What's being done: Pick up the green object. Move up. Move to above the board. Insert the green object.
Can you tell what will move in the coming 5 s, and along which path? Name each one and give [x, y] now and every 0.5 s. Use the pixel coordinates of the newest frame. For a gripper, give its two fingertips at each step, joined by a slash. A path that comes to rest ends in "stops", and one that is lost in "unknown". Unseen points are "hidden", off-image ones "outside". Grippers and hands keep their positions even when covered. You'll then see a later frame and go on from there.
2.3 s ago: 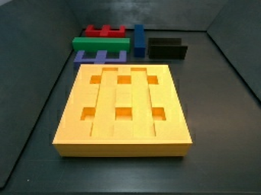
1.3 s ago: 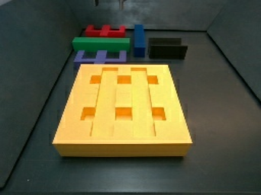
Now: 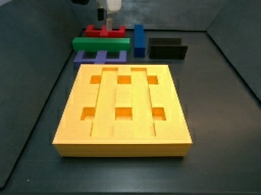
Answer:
green rectangular bar: [101, 44] [101, 44] [101, 44] [101, 44] [101, 44] [101, 44] [102, 44] [102, 44] [103, 43] [103, 28] hidden
white robot gripper: [109, 30]/[101, 20] [104, 38]/[101, 28] [102, 42]/[102, 32] [100, 48]/[103, 37] [99, 50]/[102, 39] [100, 48]/[102, 42] [101, 47]/[102, 42] [101, 47]/[102, 42] [102, 47]/[103, 41] [102, 31]/[102, 27] outside

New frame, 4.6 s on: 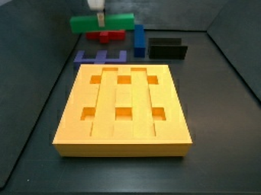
green rectangular bar: [102, 23] hidden hidden hidden hidden hidden hidden [130, 6] [117, 33] [106, 60] [103, 78]
white robot gripper: [102, 27]/[102, 22] outside outside outside outside outside outside outside [128, 38]/[100, 39] [119, 59]/[94, 58] [115, 77]/[92, 76]

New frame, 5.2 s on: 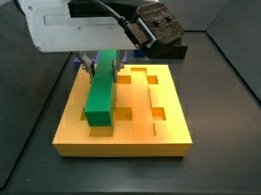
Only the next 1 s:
green rectangular bar: [104, 83] [102, 90] [104, 94]
white robot gripper: [115, 83]/[93, 82] [114, 89]/[92, 88] [115, 93]/[94, 92]

